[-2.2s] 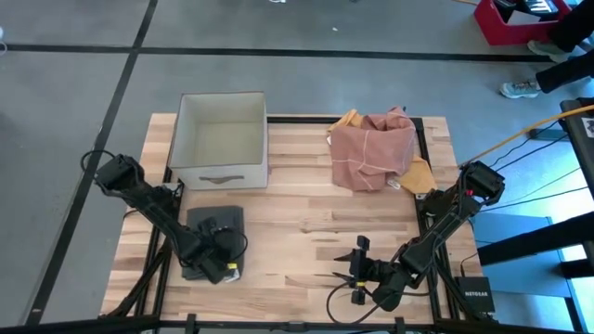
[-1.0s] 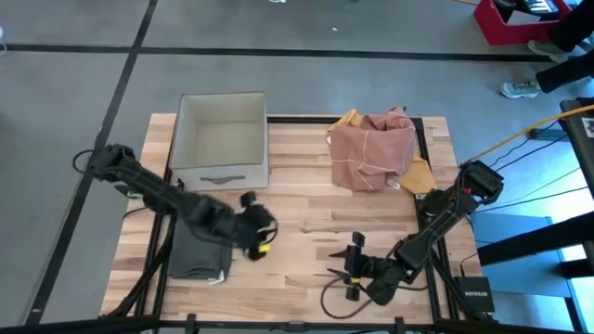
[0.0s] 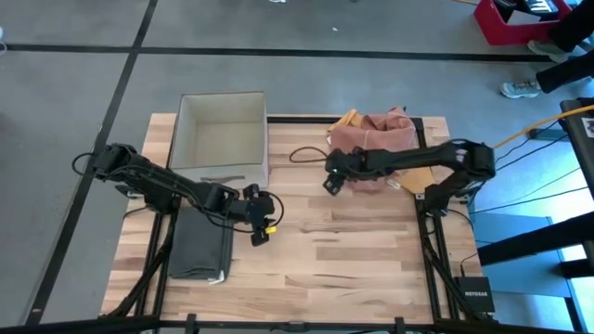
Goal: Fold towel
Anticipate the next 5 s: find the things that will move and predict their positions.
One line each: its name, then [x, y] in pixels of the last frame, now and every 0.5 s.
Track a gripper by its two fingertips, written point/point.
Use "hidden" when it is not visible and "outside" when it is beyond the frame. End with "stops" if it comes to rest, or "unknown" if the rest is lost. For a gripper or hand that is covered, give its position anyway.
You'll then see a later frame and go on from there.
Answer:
pink checked towel: [373, 151] [372, 153] [364, 170] [356, 194] [355, 197] [354, 197] [353, 196] [352, 192] [352, 192] [349, 193] [342, 196]
orange towel: [384, 155] [384, 155] [376, 160] [366, 168] stops
robot's left gripper: [274, 215]/[275, 221] [274, 215]/[275, 221] [274, 215]/[275, 221] [274, 215]/[275, 221] [275, 215]/[277, 221] [276, 215]/[277, 221] [287, 223]/[287, 229] [294, 251]/[292, 259] [308, 241]/[306, 254] [314, 246]/[313, 253] [296, 229]/[296, 229]
robot's right gripper: [331, 176]/[340, 166] [333, 180]/[338, 175] [314, 225]/[314, 224] [334, 275]/[333, 270] [341, 285]/[339, 273] [338, 275]/[339, 265] [328, 264]/[328, 263] [313, 251]/[313, 250] [314, 251]/[314, 251] [308, 253]/[309, 251] [338, 268]/[338, 258]

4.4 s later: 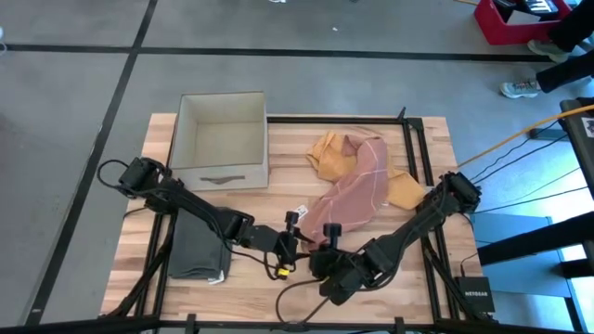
pink checked towel: [351, 193] [344, 195] [336, 197] [333, 196] [332, 195] [331, 201] [329, 209] [326, 213] [324, 215] stops
robot's left gripper: [315, 244]/[313, 255] [296, 231]/[295, 231] [297, 224]/[297, 224] [296, 204]/[296, 205] [295, 204]/[295, 204] [291, 207]/[291, 208] [278, 219]/[278, 219] [261, 237]/[260, 247] [259, 264]/[254, 275] [260, 252]/[253, 255] [260, 257]/[252, 258]
robot's right gripper: [309, 252]/[309, 251] [331, 268]/[331, 259] [348, 249]/[351, 241] [314, 265]/[315, 254] [307, 256]/[310, 244] [324, 255]/[324, 254] [359, 258]/[359, 257] [360, 258]/[360, 257] [359, 257]/[360, 256] [357, 252]/[357, 251] [357, 251]/[357, 250]

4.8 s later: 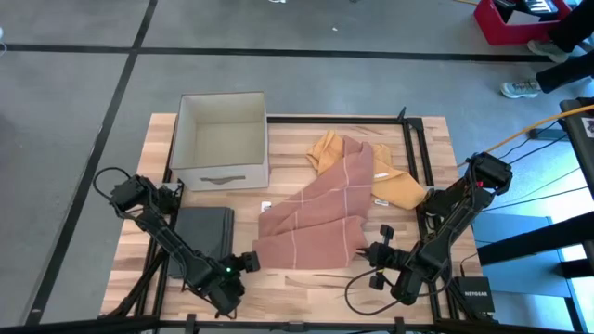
pink checked towel: [322, 216] [322, 217] [322, 217] [323, 214] [326, 208] [316, 196] [305, 166] [300, 145] [295, 145] [297, 180] [304, 233]
robot's left gripper: [258, 257]/[250, 259] [261, 262]/[252, 262] [269, 268]/[262, 267] [268, 271]/[268, 271] [279, 248]/[279, 249] [240, 185]/[240, 185] [204, 131]/[204, 131] [172, 97]/[172, 97] [146, 80]/[146, 80] [213, 167]/[213, 167] [247, 230]/[247, 230]
robot's right gripper: [357, 252]/[357, 251] [357, 251]/[357, 250] [356, 251]/[357, 249] [356, 250]/[357, 249] [361, 241]/[361, 240] [386, 187]/[387, 186] [417, 117]/[418, 116] [433, 87]/[433, 85] [435, 84]/[435, 83] [390, 175]/[391, 174] [352, 255]/[352, 253]

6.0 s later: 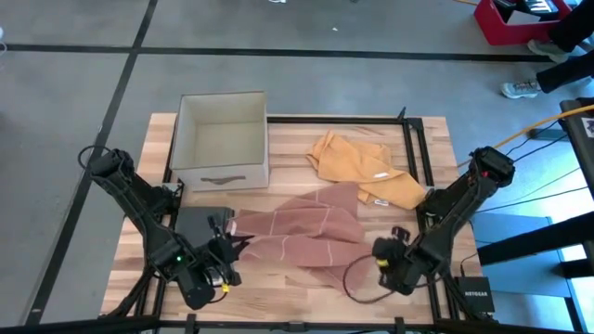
pink checked towel: [306, 236] [306, 236] [306, 236] [308, 231] [308, 202] [304, 151] [303, 130] [294, 145] [299, 194] [298, 223] [316, 206]
robot's left gripper: [255, 238]/[255, 238] [255, 239]/[255, 239] [255, 239]/[255, 239] [256, 238]/[256, 238] [238, 183]/[238, 183] [214, 89]/[215, 89] [215, 47]/[215, 47] [213, 103]/[213, 103] [174, 174]/[174, 174] [143, 169]/[143, 169] [199, 118]/[199, 119]
robot's right gripper: [377, 265]/[380, 254] [364, 252]/[369, 242] [361, 253]/[362, 249] [365, 243]/[365, 243] [389, 177]/[389, 176] [428, 85]/[429, 85] [436, 52]/[437, 52] [400, 99]/[400, 99] [421, 175]/[421, 175] [454, 175]/[454, 174] [438, 105]/[438, 104]

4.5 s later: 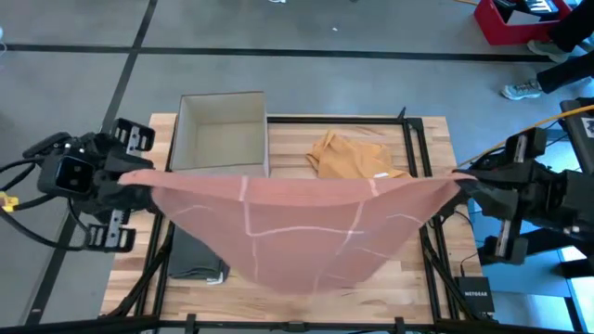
pink checked towel: [298, 223] [316, 206] [316, 208] [316, 211] [316, 213] [315, 218] [314, 222] [314, 225] [315, 232] [316, 243] [319, 251]
robot's left gripper: [143, 169]/[143, 169] [199, 118]/[199, 119] [237, 129]/[237, 130] [242, 143]/[242, 143] [247, 161]/[247, 161] [259, 208]/[259, 208] [253, 250]/[253, 251] [256, 268]/[256, 269] [263, 261]/[263, 261] [256, 277]/[256, 277] [254, 283]/[254, 283]
robot's right gripper: [454, 175]/[454, 174] [438, 105]/[438, 104] [406, 116]/[407, 115] [380, 139]/[380, 138] [380, 146]/[381, 145] [369, 183]/[369, 183] [374, 218]/[375, 218] [374, 235]/[374, 235] [373, 237]/[373, 236] [376, 266]/[376, 266] [383, 288]/[383, 287]

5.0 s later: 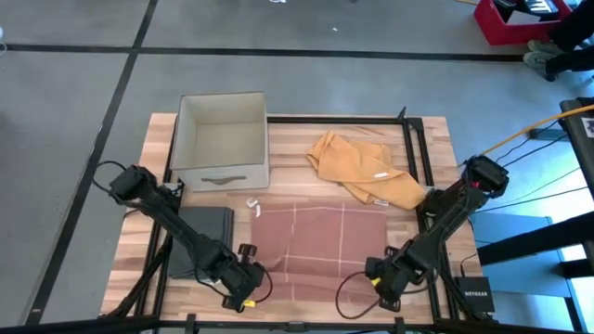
pink checked towel: [319, 251] [319, 247] [320, 236] [321, 215] [320, 212] [318, 226] [317, 239] [317, 242] [317, 248] stops
robot's left gripper: [254, 283]/[254, 283] [266, 221]/[266, 221] [261, 155]/[262, 156] [254, 134]/[254, 134] [258, 131]/[258, 131] [255, 157]/[255, 157] [252, 218]/[252, 218] [253, 250]/[253, 250] [254, 276]/[254, 276] [252, 284]/[252, 284] [247, 288]/[243, 297]
robot's right gripper: [383, 288]/[383, 287] [368, 218]/[369, 217] [384, 142]/[385, 142] [404, 116]/[405, 115] [400, 127]/[400, 127] [384, 164]/[384, 163] [378, 212]/[379, 212] [386, 245]/[386, 245] [391, 264]/[391, 263] [393, 270]/[393, 267] [390, 277]/[389, 265]

